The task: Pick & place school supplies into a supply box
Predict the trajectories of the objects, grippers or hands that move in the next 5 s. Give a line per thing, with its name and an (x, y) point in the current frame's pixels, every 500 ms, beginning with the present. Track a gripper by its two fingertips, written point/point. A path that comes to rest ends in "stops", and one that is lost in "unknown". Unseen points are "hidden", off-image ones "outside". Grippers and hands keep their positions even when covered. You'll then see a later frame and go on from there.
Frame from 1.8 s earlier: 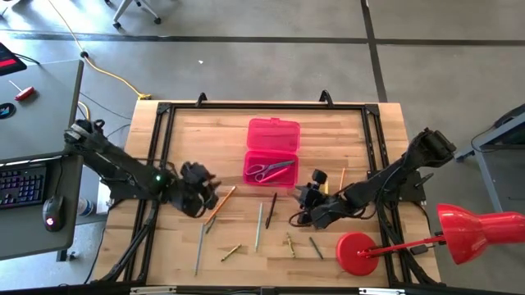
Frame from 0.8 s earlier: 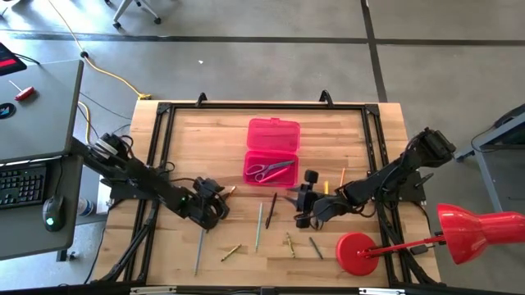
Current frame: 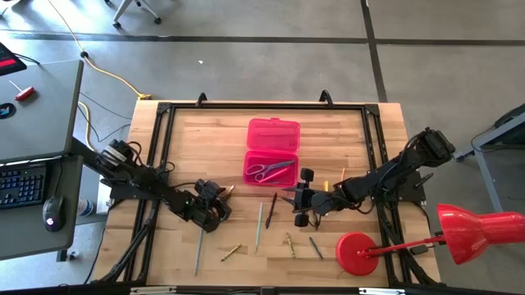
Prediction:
orange pencil: (220, 206) (220, 206) (220, 205) (218, 204) hidden hidden hidden (268, 164) stops
gray pencil: (199, 250) (199, 250) (198, 250) (190, 249) (187, 250) stops
robot's left gripper: (226, 189)/(231, 195) (225, 189)/(231, 195) (224, 185)/(229, 189) (227, 186)/(228, 186) (244, 173)/(245, 174) (270, 164)/(271, 165) (291, 165)/(292, 169) (289, 160)/(290, 165) (257, 160)/(258, 163) (213, 189)/(215, 192) (212, 207)/(213, 209)
robot's right gripper: (281, 198)/(282, 192) (281, 198)/(282, 192) (281, 194)/(281, 188) (280, 193)/(281, 187) (280, 193)/(281, 187) (292, 200)/(293, 195) (292, 203)/(293, 198) (293, 204)/(294, 199) (292, 200)/(293, 195) (290, 197)/(291, 192) (289, 196)/(290, 191)

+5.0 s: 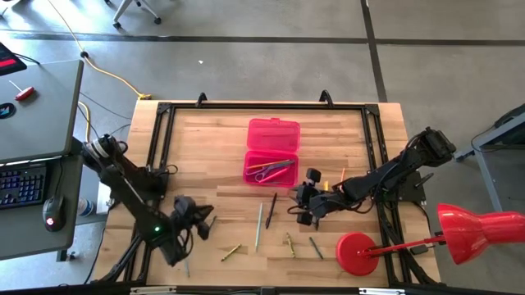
robot's left gripper: (212, 207)/(213, 209) (211, 211)/(213, 212) (210, 209)/(214, 212) (211, 213)/(216, 217) (212, 220)/(216, 224) (211, 222)/(214, 225) (213, 220)/(216, 224) (228, 207)/(228, 208) (263, 164)/(264, 165) (267, 164)/(267, 166) (267, 159)/(269, 167)
robot's right gripper: (289, 196)/(290, 191) (286, 190)/(288, 185) (285, 190)/(287, 185) (285, 190)/(286, 185) (285, 190)/(286, 185) (285, 190)/(286, 185) (285, 190)/(286, 185) (285, 190)/(286, 185) (287, 199)/(288, 194) (291, 208)/(291, 203) (295, 199)/(296, 194)

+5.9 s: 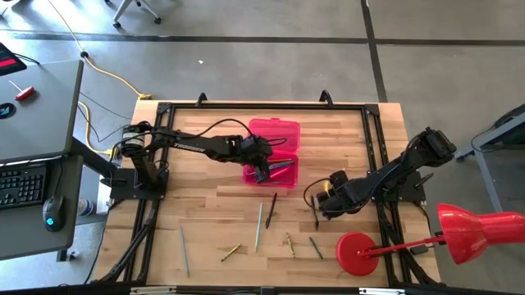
orange pencil: (340, 190) (340, 190) hidden hidden hidden (281, 163) (269, 168) (273, 170) stops
robot's left gripper: (268, 158)/(270, 165) (267, 158)/(270, 165) (267, 158)/(270, 165) (268, 159)/(271, 166) (268, 160)/(271, 166) (258, 149)/(262, 156) (254, 140)/(259, 147) (250, 140)/(256, 147) (249, 142)/(254, 149) (246, 146)/(251, 152) (245, 154)/(250, 160)
robot's right gripper: (336, 192)/(341, 190) (341, 190)/(346, 189) (338, 186)/(342, 185) (335, 179)/(336, 179) (311, 167)/(311, 167) (289, 163)/(289, 163) (269, 172)/(269, 172) (267, 169)/(268, 165) (293, 185)/(294, 180) (326, 193)/(328, 187) (323, 199)/(325, 194)

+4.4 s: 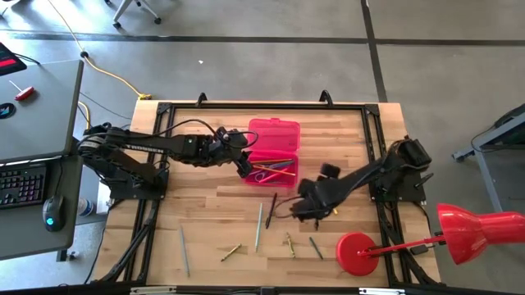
yellow marker: (327, 198) (327, 198) (327, 198) (327, 198) (329, 197) (308, 185) (284, 170) (276, 176) (277, 180) stops
robot's right gripper: (320, 187)/(322, 182) (326, 198)/(329, 193) (323, 196)/(325, 191) (326, 196)/(329, 192) (324, 197)/(327, 193) (308, 194)/(309, 193) (282, 169)/(282, 168) (272, 177)/(272, 175) (274, 177)/(275, 172) (314, 197)/(316, 192) (310, 206)/(312, 201)

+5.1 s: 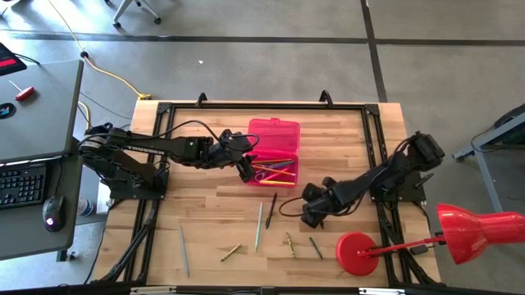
dark gray pen: (316, 213) (321, 211) (297, 194) (278, 177) (272, 170) (276, 173) stops
black pen: (272, 211) (272, 211) (272, 211) (272, 211) (272, 211) (272, 211) (272, 211) hidden hidden hidden (270, 161)
robot's right gripper: (310, 204)/(312, 200) (309, 199)/(311, 197) (300, 199)/(300, 199) (270, 171)/(270, 170) (270, 170)/(270, 168) (271, 198)/(269, 193) (272, 225)/(269, 221) (270, 224)/(267, 221) (269, 221)/(267, 218) (268, 217)/(267, 216) (265, 168)/(264, 166)

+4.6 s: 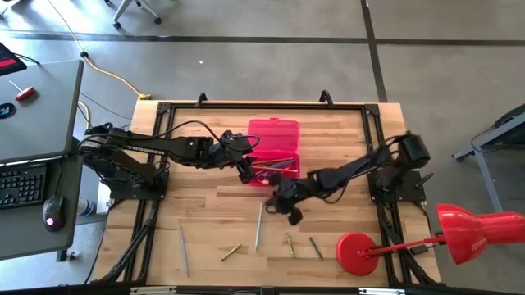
light teal pencil: (258, 227) (258, 227) (258, 227) (258, 227) (258, 227) (258, 227) (259, 228) (260, 228) (267, 215) hidden (276, 163)
robot's right gripper: (267, 204)/(267, 204) (262, 167)/(262, 165) (260, 166)/(259, 162) (264, 223)/(261, 220) (257, 243)/(253, 240) (257, 242)/(255, 240) (258, 239)/(257, 238) (257, 242)/(257, 242) (259, 231)/(259, 231) (263, 183)/(263, 183) (268, 176)/(268, 176)

